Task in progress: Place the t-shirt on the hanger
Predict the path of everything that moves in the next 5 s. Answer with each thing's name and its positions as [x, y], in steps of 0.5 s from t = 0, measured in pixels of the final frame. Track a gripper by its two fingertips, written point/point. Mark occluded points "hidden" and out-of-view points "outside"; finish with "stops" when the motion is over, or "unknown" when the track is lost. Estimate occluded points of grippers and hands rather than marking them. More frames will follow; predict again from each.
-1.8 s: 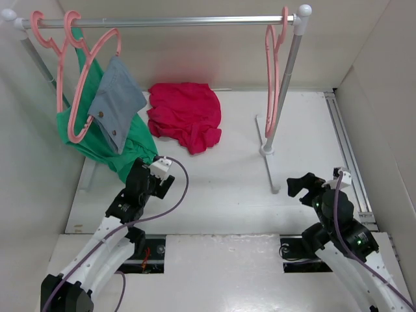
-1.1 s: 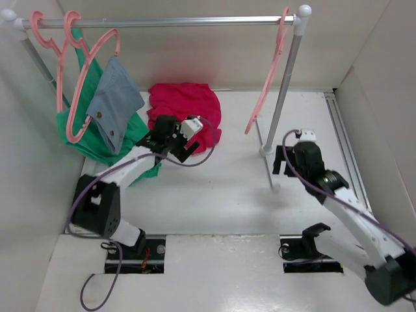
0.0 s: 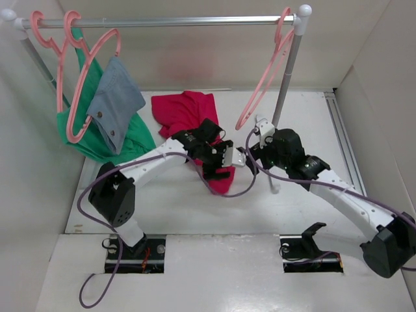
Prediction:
red t-shirt: [194, 135] [200, 142] [200, 142] [199, 146] [199, 151] stops
robot's left gripper: [223, 160]/[221, 179] [172, 151]/[182, 174] [151, 150]/[168, 161] [160, 157]/[174, 174] [175, 155]/[188, 175] [193, 157]/[198, 166] [193, 164]/[194, 165] [192, 168]/[193, 169] [189, 164]/[190, 165] [186, 166]/[187, 167] [184, 166]/[185, 167]
robot's right gripper: [246, 163]/[263, 150] [223, 181]/[236, 165] [193, 173]/[202, 159] [197, 169]/[197, 169] [194, 167]/[194, 167] [194, 165]/[194, 165] [212, 162]/[214, 159] [224, 185]/[236, 171] [233, 219]/[247, 199] [224, 199]/[241, 175] [238, 150]/[260, 121]

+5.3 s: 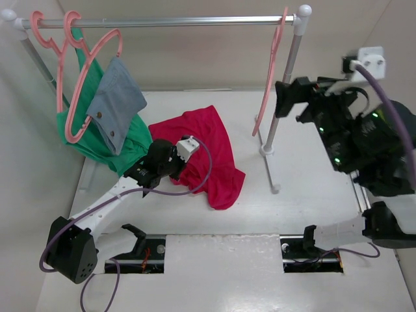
pink plastic hanger: [270, 73] [271, 73] [271, 73] [273, 70] [256, 70] [244, 102] [253, 165] [255, 182] [247, 182] [240, 178] [238, 174]
robot's left gripper: [184, 165]/[185, 166] [186, 166]/[187, 167] [186, 165]/[187, 166] [186, 166]/[187, 167] [186, 166]/[187, 167] [185, 167]/[186, 168] [190, 153]/[191, 154] [194, 145]/[195, 146] [199, 147]/[200, 148] [204, 138]/[204, 139] [213, 133]/[213, 134]
robot's right gripper: [277, 80]/[315, 75] [261, 70]/[298, 66] [261, 77]/[288, 73] [264, 82]/[276, 80] [242, 88]/[252, 81] [233, 125]/[238, 115] [250, 191]/[253, 183] [254, 204]/[256, 196] [239, 203]/[242, 197] [235, 196]/[237, 189] [237, 188]/[238, 180]

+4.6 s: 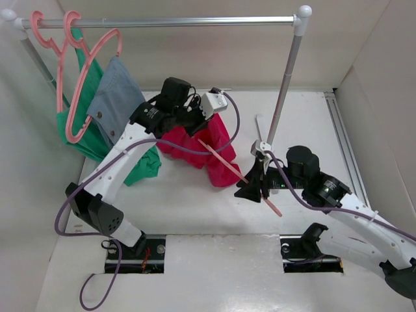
red t-shirt: [202, 143] [205, 153] [208, 164] [211, 163] [213, 162] [216, 162] [216, 162] [212, 158] [209, 159] stops
pink plastic hanger: [238, 175] [239, 174] [239, 172] [240, 171] [242, 167] [242, 164] [243, 164] [241, 163] [242, 166] stops
robot's left gripper: [208, 125]/[208, 127] [221, 144]/[221, 146] [210, 135]/[209, 156] [195, 140]/[197, 156] [191, 158]/[197, 177] [197, 162]/[205, 178] [202, 162]/[203, 163] [187, 133]/[188, 134] [172, 106]/[173, 107] [172, 102]/[188, 119] [190, 116]/[198, 135]
robot's right gripper: [234, 193]/[235, 186] [239, 187]/[239, 178] [240, 189]/[239, 181] [241, 189]/[241, 181] [246, 183]/[247, 175] [245, 181]/[246, 172] [246, 181]/[247, 173] [246, 180]/[247, 172] [246, 183]/[246, 175] [248, 185]/[247, 176] [247, 180]/[247, 172]

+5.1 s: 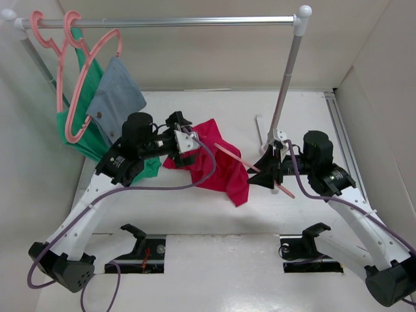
red t-shirt: [210, 162] [210, 162] [210, 162] [206, 164] [202, 165] [203, 164] [203, 162] [207, 161] [215, 158] [220, 160] [217, 165]
pink plastic hanger: [244, 163] [244, 163] [238, 161] [227, 150] [217, 139] [217, 135] [216, 135] [215, 150] [215, 156] [219, 158] [220, 161]
robot's left gripper: [193, 123]/[200, 152] [208, 133]/[210, 158] [212, 146]/[212, 151] [212, 150]/[213, 153] [205, 144]/[207, 146] [206, 141]/[208, 143] [205, 140]/[206, 141] [202, 148]/[203, 151] [194, 154]/[194, 157] [201, 156]/[202, 159] [210, 161]/[210, 164]
robot's right gripper: [246, 180]/[246, 172] [246, 180]/[246, 171] [243, 171]/[243, 162] [240, 159]/[244, 146] [255, 137]/[268, 129] [220, 169]/[230, 160] [224, 170]/[225, 169] [264, 159]/[264, 159] [278, 155]/[278, 155] [269, 155]/[277, 149] [244, 164]/[251, 150]

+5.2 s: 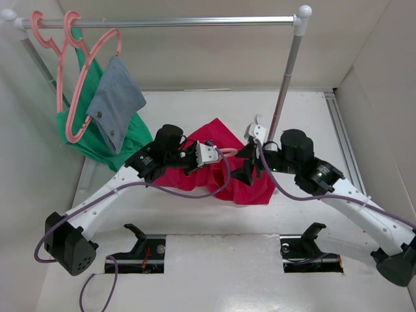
red t-shirt: [216, 165] [217, 165] [226, 167] [254, 178] [243, 182] [226, 183] [225, 183] [218, 178] [215, 176] [214, 173] [213, 172]
pink plastic hanger: [220, 161] [224, 160] [234, 160] [257, 165] [240, 168] [225, 169] [224, 170] [218, 166] [214, 162] stops
robot's left gripper: [210, 162]/[210, 164] [210, 163]/[210, 166] [208, 153]/[209, 156] [198, 143]/[201, 155] [221, 148]/[222, 170] [225, 144]/[226, 152] [226, 147]/[226, 151] [222, 148]/[222, 150] [217, 140]/[218, 142] stops
robot's right gripper: [227, 173]/[233, 156] [220, 153]/[222, 149] [251, 145]/[251, 145] [268, 150]/[268, 149] [236, 154]/[236, 154] [223, 155]/[223, 155] [221, 159]/[221, 158] [233, 165]/[242, 146] [249, 184]/[267, 177] [232, 183]/[250, 172] [245, 163]/[245, 163]

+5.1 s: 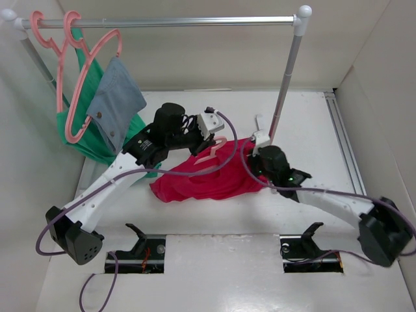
red t-shirt: [213, 172] [214, 172] [214, 173] [214, 173] [220, 168] [234, 169] [249, 170] [250, 170] [249, 169] [250, 170] [257, 175]
pink plastic hanger: [214, 160] [216, 167] [218, 169] [220, 168] [221, 163] [238, 160] [254, 159] [256, 159] [258, 159] [259, 159] [261, 159]
robot's left gripper: [215, 139]/[216, 141] [215, 153]/[215, 156] [217, 159]/[217, 162] [219, 152]/[219, 154] [218, 147]/[219, 149] [201, 134]/[207, 157] [197, 134]/[208, 152] [207, 141]/[208, 142] [204, 133]/[205, 134] [197, 120]/[198, 121] [188, 115]/[202, 131]
robot's right gripper: [247, 161]/[247, 161] [272, 151]/[272, 151] [262, 153]/[274, 146] [242, 169]/[249, 154] [227, 168]/[227, 167] [252, 161]/[253, 160] [260, 163]/[260, 163] [261, 164]/[261, 164] [267, 163]/[267, 163] [266, 168]/[266, 167] [270, 162]/[270, 162]

